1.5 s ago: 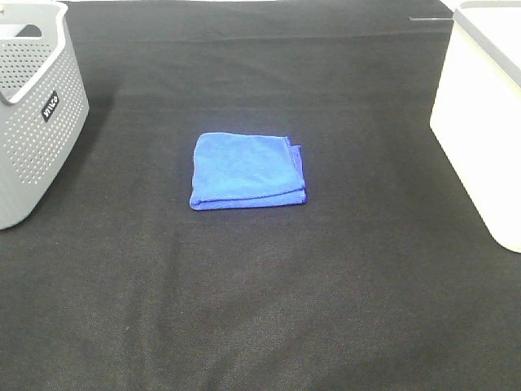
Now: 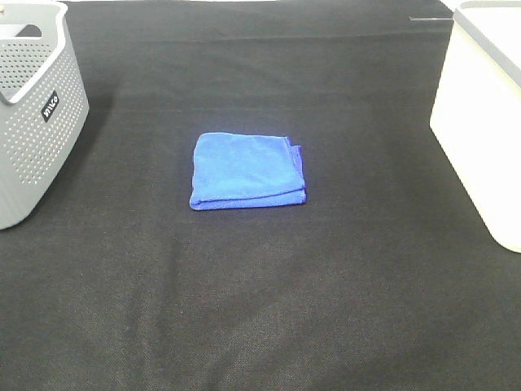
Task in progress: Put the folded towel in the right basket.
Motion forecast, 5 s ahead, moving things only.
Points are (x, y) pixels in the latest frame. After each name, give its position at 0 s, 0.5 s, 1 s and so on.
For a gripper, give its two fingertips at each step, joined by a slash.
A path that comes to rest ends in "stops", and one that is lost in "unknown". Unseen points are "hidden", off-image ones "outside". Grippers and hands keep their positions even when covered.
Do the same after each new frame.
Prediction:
folded blue towel: (247, 171) (247, 171) (247, 171) (247, 171) (247, 171) (247, 171) (247, 171) (245, 171) (239, 173) (233, 174) (266, 118)
black robot gripper: outside outside outside outside outside outside outside (275, 106)/(327, 126) (254, 138)/(291, 152) (234, 170)/(256, 179) outside

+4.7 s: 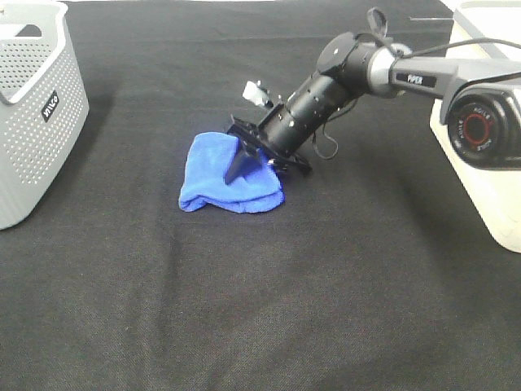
folded blue towel: (231, 174) (283, 90) (335, 7) hidden hidden hidden hidden hidden hidden hidden hidden

